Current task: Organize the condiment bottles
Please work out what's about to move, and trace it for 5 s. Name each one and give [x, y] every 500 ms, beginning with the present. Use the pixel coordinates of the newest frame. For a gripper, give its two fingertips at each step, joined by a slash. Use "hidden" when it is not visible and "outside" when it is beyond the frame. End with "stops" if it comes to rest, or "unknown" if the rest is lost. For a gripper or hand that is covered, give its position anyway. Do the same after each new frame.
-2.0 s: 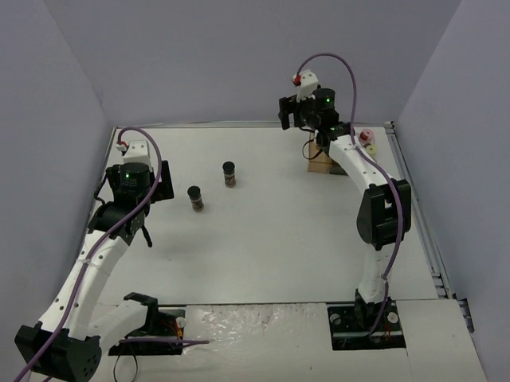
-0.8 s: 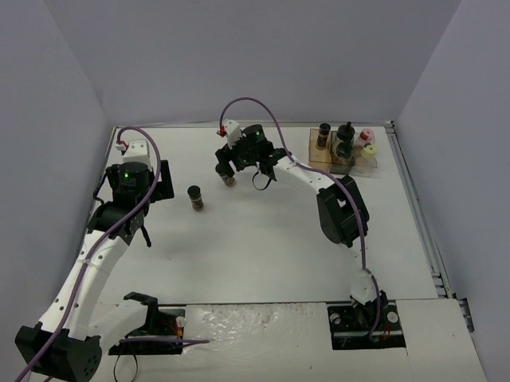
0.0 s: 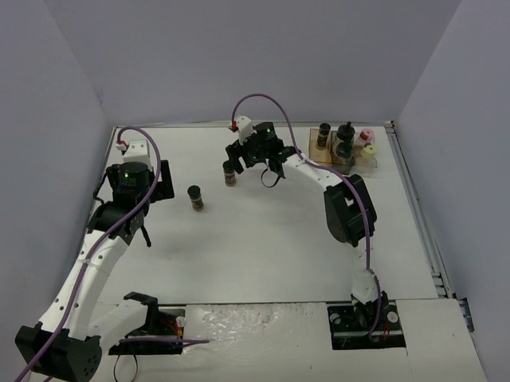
black-capped spice jar: [229, 174] [229, 174] [230, 174] [233, 171] [280, 146] [319, 137] [323, 141] [322, 144] stops
robot's right gripper: [226, 164]/[239, 152] [220, 171]/[233, 157] [222, 177]/[232, 167] [225, 170]/[231, 165] [279, 141]/[287, 138] [314, 129]/[323, 128] [318, 137]/[326, 137] [319, 138]/[327, 138] [319, 138]/[328, 138] [317, 138]/[327, 138] [312, 131]/[332, 129]

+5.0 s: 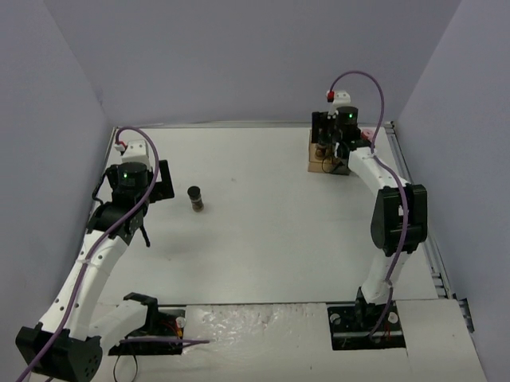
black-capped spice jar: [195, 198] [195, 198] [195, 198] [195, 198] [198, 197] [247, 185] [266, 201] stops
robot's left gripper: [135, 186]/[166, 181] [159, 189]/[187, 187] [180, 192]/[206, 187] [184, 195]/[207, 191] [195, 196]/[204, 195] [242, 183]/[251, 183] [266, 197]/[276, 199] [259, 193]/[283, 200] [198, 154]/[228, 154] [143, 186]/[174, 181] [141, 185]/[171, 181]
robot's right gripper: [312, 131]/[332, 129] [283, 159]/[304, 151] [294, 177]/[317, 170] [299, 184]/[323, 177] [303, 186]/[327, 179] [308, 185]/[333, 180] [311, 185]/[336, 181] [310, 185]/[335, 181] [292, 192]/[315, 186] [261, 201]/[280, 191] [258, 200]/[266, 195]

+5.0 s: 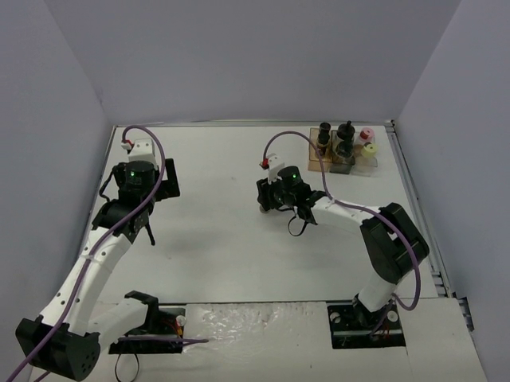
black-capped spice jar: [265, 200] [286, 173] [315, 152] [321, 149] [321, 153] [322, 155] stops
robot's left gripper: [141, 185]/[172, 181] [140, 185]/[171, 180] [139, 184]/[170, 180] [140, 184]/[172, 181] [140, 184]/[172, 181] [141, 184]/[172, 181] [141, 184]/[172, 181] [137, 183]/[169, 180] [133, 192]/[165, 188] [138, 190]/[170, 187] [140, 189]/[171, 186]
robot's right gripper: [258, 200]/[266, 195] [268, 186]/[276, 183] [317, 131]/[327, 131] [316, 142]/[325, 142] [316, 151]/[324, 151] [316, 152]/[329, 154] [319, 142]/[339, 144] [356, 152]/[389, 155] [369, 191]/[400, 196] [363, 191]/[394, 198] [363, 191]/[394, 198]

